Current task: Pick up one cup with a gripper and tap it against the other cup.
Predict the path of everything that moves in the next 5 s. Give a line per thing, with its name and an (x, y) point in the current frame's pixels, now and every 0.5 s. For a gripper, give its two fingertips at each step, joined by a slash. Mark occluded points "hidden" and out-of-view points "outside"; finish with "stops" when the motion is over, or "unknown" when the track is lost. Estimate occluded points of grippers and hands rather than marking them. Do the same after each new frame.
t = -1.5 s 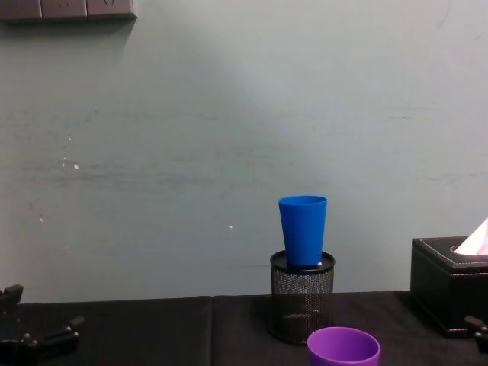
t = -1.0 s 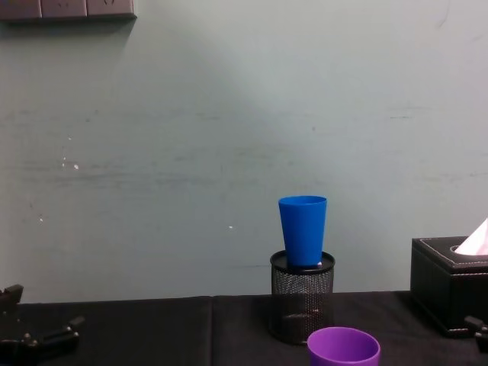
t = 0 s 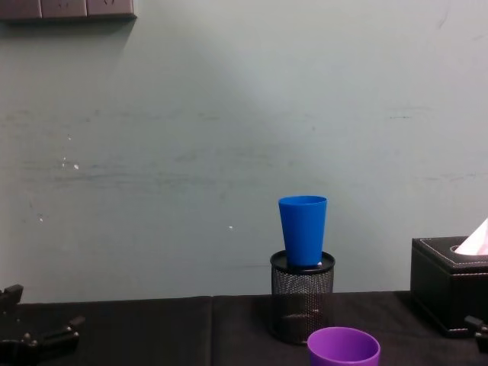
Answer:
purple plastic cup: (343, 364) (343, 364) (343, 364) (343, 364) (343, 364) (343, 364) (344, 364) (345, 364) (345, 364) (351, 322) (354, 275)
right gripper: (467, 322)/(486, 299) (467, 322)/(486, 298) (467, 322)/(486, 298) (467, 323)/(486, 297) (411, 344)/(443, 323) (355, 364)/(397, 349) (342, 364)/(381, 348) (329, 364)/(365, 347) (316, 364)/(348, 345) (321, 315)/(353, 296) (323, 264)/(355, 246)

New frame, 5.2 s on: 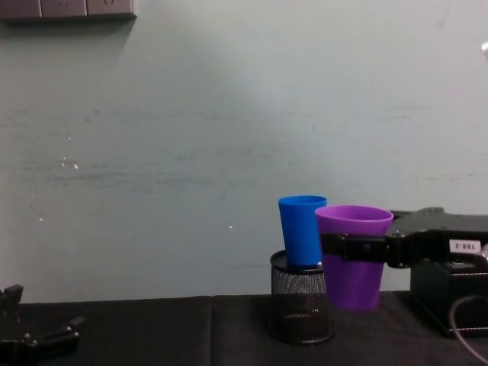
purple plastic cup: (354, 256) (353, 254) (352, 251) (352, 251) (352, 251) (352, 251) (352, 251) (351, 251) (344, 253) (336, 255) (328, 243)
right gripper: (323, 243)/(355, 226) (322, 241)/(355, 224) (321, 239)/(354, 222) (321, 239)/(354, 222) (321, 239)/(354, 222) (321, 239)/(354, 222) (321, 239)/(354, 222) (320, 239)/(352, 222) (313, 241)/(345, 225) (307, 244)/(338, 227) (300, 231)/(331, 218)

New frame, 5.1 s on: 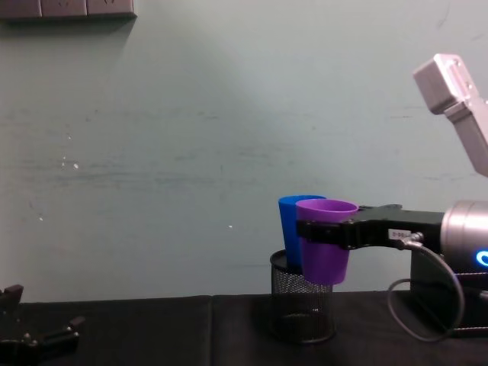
purple plastic cup: (326, 240) (319, 238) (313, 231) (311, 226) stops
right gripper: (298, 228)/(329, 216) (292, 227)/(322, 215) (287, 220)/(315, 209) (286, 215)/(314, 205) stops

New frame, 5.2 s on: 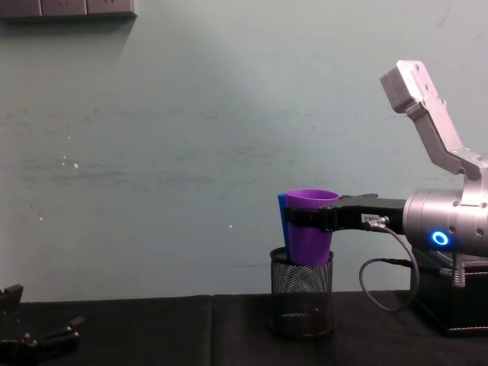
purple plastic cup: (310, 226) (310, 226) (310, 226) (309, 224) (308, 221) (308, 227) (320, 266) (329, 323) (330, 359) (328, 364) (327, 364)
right gripper: (286, 215)/(313, 204) (286, 215)/(313, 204) (286, 215)/(313, 204) (285, 212)/(313, 202) (283, 209)/(312, 199) (282, 215)/(311, 203) (291, 255)/(322, 239) (299, 315)/(331, 293) (301, 354)/(333, 328) (298, 364)/(330, 337) (296, 364)/(332, 341)

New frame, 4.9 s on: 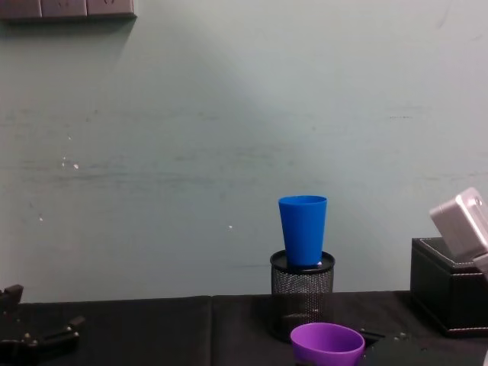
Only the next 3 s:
right gripper: (297, 364)/(329, 342) (295, 364)/(345, 336) (294, 364)/(361, 330) (318, 278)/(377, 254) (346, 265)/(406, 245) (375, 269)/(439, 253) (398, 273)/(464, 260)

